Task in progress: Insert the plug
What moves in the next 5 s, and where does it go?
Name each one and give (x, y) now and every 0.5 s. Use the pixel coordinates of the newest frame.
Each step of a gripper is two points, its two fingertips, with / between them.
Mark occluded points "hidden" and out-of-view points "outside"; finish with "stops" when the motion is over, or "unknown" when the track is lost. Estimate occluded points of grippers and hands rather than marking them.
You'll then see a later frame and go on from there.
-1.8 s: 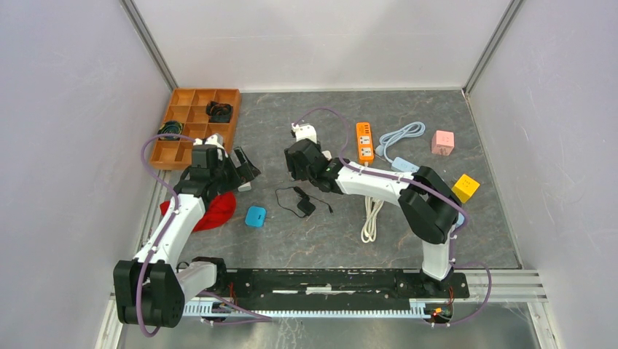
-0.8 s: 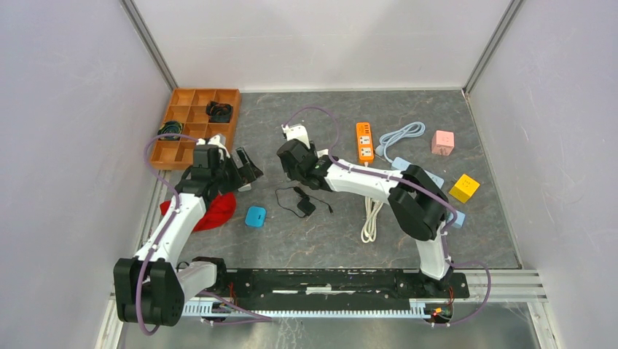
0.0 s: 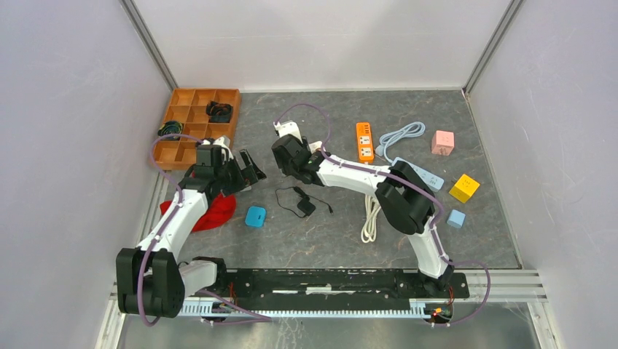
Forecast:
robot's left gripper: (244, 186)/(264, 176) (244, 187)/(264, 176) (244, 187)/(264, 177) (244, 187)/(264, 177) (244, 187)/(264, 177) (243, 187)/(264, 177) (242, 187)/(263, 177) (235, 191)/(257, 180) (228, 193)/(250, 182) (230, 191)/(250, 182) (238, 188)/(257, 180)
robot's right gripper: (287, 166)/(303, 159) (285, 163)/(301, 157) (289, 168)/(305, 161) (297, 176)/(313, 169) (302, 179)/(317, 172) (302, 179)/(318, 171) (298, 173)/(316, 162) (292, 166)/(316, 152) (306, 170)/(330, 155) (315, 173)/(339, 156) (322, 177)/(346, 161)

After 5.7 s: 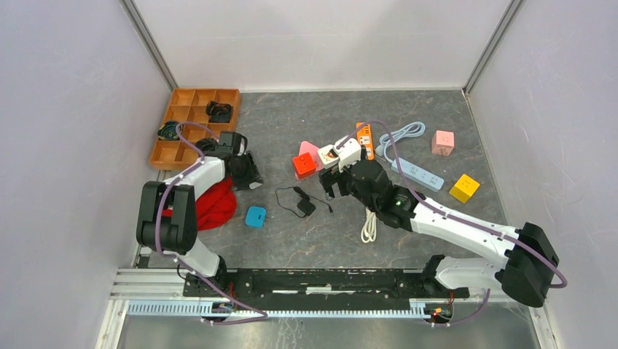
small white plug: (255, 183) (268, 173) (276, 171) (277, 166) (276, 163) (274, 160) (273, 158) hidden hidden hidden hidden
robot's left gripper: (252, 186)/(262, 181) (266, 175)/(274, 168) (275, 180)/(282, 173) (278, 171)/(281, 162) (277, 168)/(279, 158) (276, 170)/(278, 160) (275, 172)/(279, 158) (267, 174)/(278, 158) (251, 174)/(271, 162) (264, 166)/(280, 156) (276, 159)/(288, 149)
robot's right gripper: (321, 178)/(345, 163) (312, 183)/(333, 160) (297, 189)/(308, 164) (285, 177)/(301, 160) (271, 180)/(286, 166) (268, 169)/(285, 157) (272, 163)/(277, 160) (293, 153)/(297, 147) (303, 152)/(302, 146) (304, 154)/(301, 149) (313, 165)/(309, 160)

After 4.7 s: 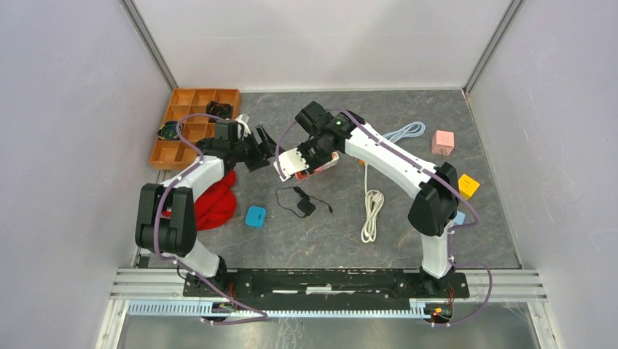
robot's left gripper: (270, 162)/(284, 152) (280, 159)/(291, 150) (287, 164)/(297, 156) (288, 165)/(297, 157) (289, 164)/(298, 157) (291, 162)/(299, 156) (295, 158)/(301, 152) (297, 153)/(301, 149) (289, 153)/(297, 146) (278, 158)/(289, 147) (285, 162)/(294, 152)

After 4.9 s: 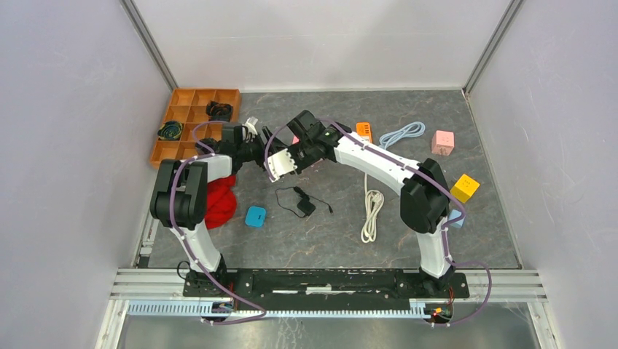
robot's left gripper: (285, 162)/(294, 151) (287, 159)/(294, 149) (288, 159)/(294, 149) (290, 160)/(295, 150) (293, 155)/(295, 148) (301, 157)/(306, 150) stops
robot's right gripper: (302, 159)/(298, 153) (302, 159)/(298, 153) (302, 158)/(299, 151) (302, 158)/(299, 151) (304, 158)/(301, 152) (313, 160)/(310, 153) (313, 158)/(311, 152) (312, 156)/(309, 149) stops

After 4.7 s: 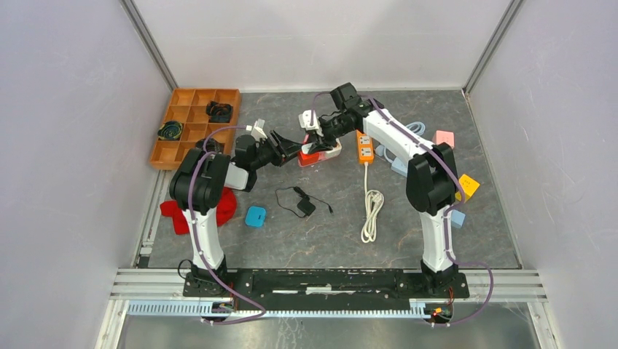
small white plug: (307, 148) (308, 148) (309, 148) (310, 148) (309, 145) (310, 139) hidden hidden (323, 158) stops
pink triangular socket: (315, 148) (315, 148) (315, 148) (315, 148) (315, 146) (317, 141) (317, 123) (321, 120) (324, 121) stops
red cube adapter: (309, 155) (309, 155) (309, 155) (309, 155) (309, 152) (310, 145) (308, 131) (311, 134) (316, 139) stops
white cube adapter with picture: (331, 148) (331, 148) (331, 148) (331, 148) (332, 146) (333, 141) (331, 129) hidden (337, 134) stops
robot's left gripper: (300, 154)/(306, 147) (301, 153)/(306, 147) (300, 154)/(306, 148) (301, 154)/(306, 148) (300, 156)/(305, 147) (304, 155)/(306, 143) (310, 165)/(313, 154) (303, 162)/(310, 152) (296, 132)/(308, 125) (301, 119)/(315, 117) (313, 119)/(326, 121)
robot's right gripper: (310, 152)/(308, 146) (310, 152)/(309, 146) (312, 151)/(310, 145) (314, 151)/(312, 145) (313, 152)/(311, 146) (314, 145)/(313, 139) (313, 131)/(312, 125) (323, 146)/(321, 133) (328, 159)/(330, 143) (342, 133)/(357, 118) (344, 130)/(360, 117)

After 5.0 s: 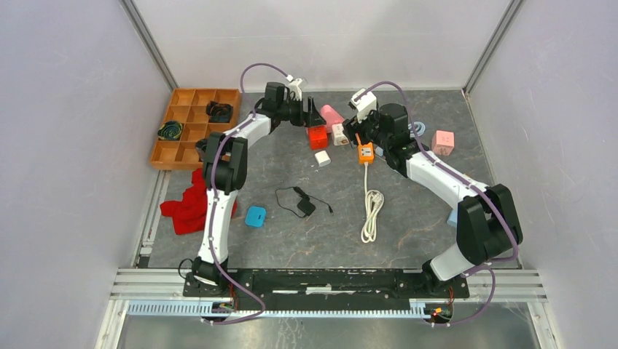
pink triangular socket: (327, 121) (322, 121) (305, 135) (290, 151) (288, 156) (287, 161) (284, 165) stops
red cube adapter: (318, 137) (321, 136) (308, 145) (297, 157) (294, 163) (292, 170) (290, 173) stops
white cube adapter with picture: (340, 134) (339, 126) (326, 132) (314, 143) (311, 148) (309, 152) (305, 154) stops
robot's left gripper: (313, 120)/(326, 122) (322, 118)/(325, 119) (302, 134)/(305, 130) (285, 154)/(289, 150) (284, 164)/(287, 160) (283, 166)/(287, 160) (277, 175)/(285, 166) (265, 167)/(280, 153) (248, 161)/(267, 149) (245, 170)/(261, 157) (245, 171)/(261, 159)
robot's right gripper: (344, 130)/(361, 117) (344, 133)/(359, 122) (342, 142)/(358, 133) (330, 147)/(344, 139) (311, 161)/(323, 162) (298, 168)/(308, 170) (300, 167)/(310, 168) (309, 157)/(326, 151) (324, 156)/(340, 147) (318, 159)/(331, 148) (314, 157)/(325, 148)

